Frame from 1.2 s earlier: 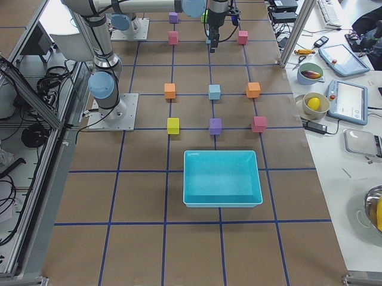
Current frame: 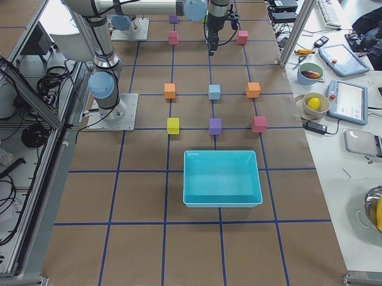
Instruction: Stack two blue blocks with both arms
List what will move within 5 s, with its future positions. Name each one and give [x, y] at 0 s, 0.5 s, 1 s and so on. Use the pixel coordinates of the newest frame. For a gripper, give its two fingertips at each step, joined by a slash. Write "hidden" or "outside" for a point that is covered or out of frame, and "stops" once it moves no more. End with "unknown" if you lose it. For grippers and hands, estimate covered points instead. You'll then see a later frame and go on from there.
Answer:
light blue block: [214, 92] [214, 92] [215, 91] [216, 90] [216, 90] [221, 83] [228, 72] [234, 62] stops
left gripper: [211, 55]/[211, 49] [215, 71]/[215, 65] [217, 81]/[217, 74] [219, 85]/[219, 79] [220, 90]/[220, 85] [225, 85]/[224, 80] [231, 74]/[231, 69] [238, 64]/[237, 60] [238, 63]/[238, 58] stops
right gripper: outside [211, 16]/[211, 11] [211, 20]/[211, 16] [211, 28]/[211, 23] [211, 36]/[211, 31] [212, 37]/[212, 32] [214, 34]/[214, 30] [216, 32]/[216, 27] [221, 30]/[221, 26] [227, 28]/[226, 24] [233, 28]/[232, 24]

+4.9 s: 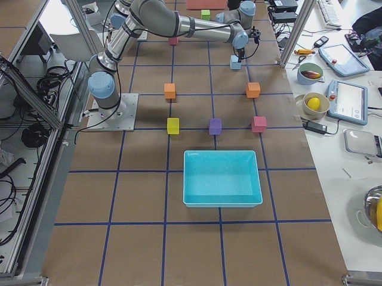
left gripper: [240, 62]/[239, 56] [238, 60]/[237, 54] [220, 58]/[220, 52] [206, 56]/[206, 50] [201, 56]/[201, 50] [199, 55]/[199, 49] [198, 55]/[198, 49] [197, 55]/[197, 49] stops
right gripper: [231, 27]/[230, 23] [242, 35]/[242, 31] [241, 44]/[241, 40] [239, 52]/[238, 47] [238, 55]/[238, 51] [239, 57]/[238, 52] [239, 58]/[239, 52] outside outside outside outside

